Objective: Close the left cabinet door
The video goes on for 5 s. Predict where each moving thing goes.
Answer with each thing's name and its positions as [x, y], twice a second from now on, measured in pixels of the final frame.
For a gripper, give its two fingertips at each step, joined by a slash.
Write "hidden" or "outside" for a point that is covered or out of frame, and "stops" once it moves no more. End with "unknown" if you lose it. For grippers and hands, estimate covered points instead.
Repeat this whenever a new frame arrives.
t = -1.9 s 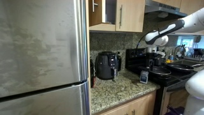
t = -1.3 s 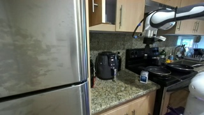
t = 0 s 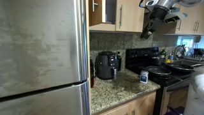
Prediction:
gripper: [141, 38]/[145, 38] [139, 8]/[144, 1] [129, 18]/[131, 12] [117, 8]/outside outside outside [119, 1]/outside [120, 0]/outside outside outside [123, 1]/outside

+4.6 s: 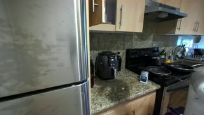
gripper: outside [124, 2]/outside [130, 9]/outside outside outside outside outside outside outside outside outside

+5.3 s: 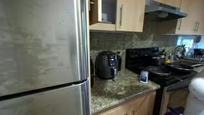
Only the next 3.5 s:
light wooden cabinet door with metal handle: [95, 11] [100, 12] [105, 14] [106, 15] [105, 15] [104, 15] stops
gripper: outside outside outside [145, 13]/[137, 11] [141, 24]/[133, 20] [144, 25]/[136, 19] stops

